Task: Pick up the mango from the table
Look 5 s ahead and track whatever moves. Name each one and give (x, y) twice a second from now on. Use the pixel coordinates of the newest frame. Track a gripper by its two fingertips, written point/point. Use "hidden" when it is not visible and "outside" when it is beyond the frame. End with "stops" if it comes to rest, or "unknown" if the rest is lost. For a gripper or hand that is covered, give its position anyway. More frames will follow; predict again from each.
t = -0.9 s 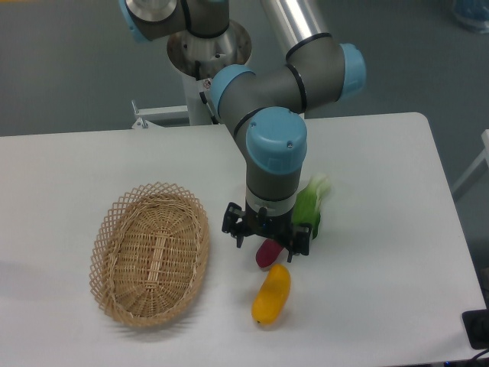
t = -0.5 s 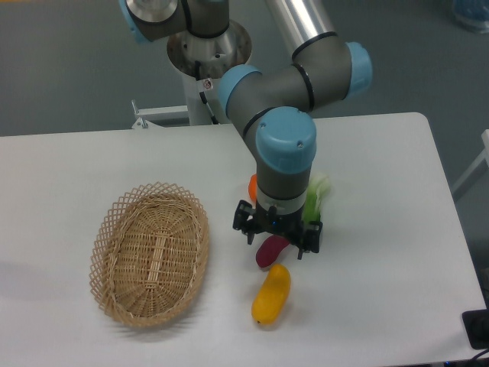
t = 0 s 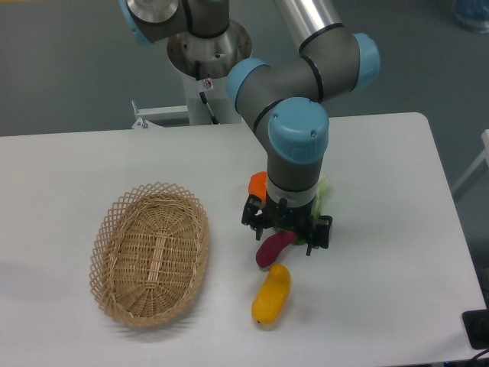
yellow mango: (271, 294) (271, 294) (271, 294) (271, 294) (271, 294) (271, 294) (271, 294) (271, 294) (273, 294) (275, 292) (262, 268)
gripper: (307, 251)/(262, 237) (301, 254)/(254, 241) (304, 269)/(258, 256) (294, 290)/(251, 276) (285, 302)/(245, 287) (288, 304)/(250, 286) (289, 302)/(251, 285) (283, 302)/(260, 291) (282, 301)/(264, 293) (291, 299)/(268, 293) (268, 258)/(242, 253)

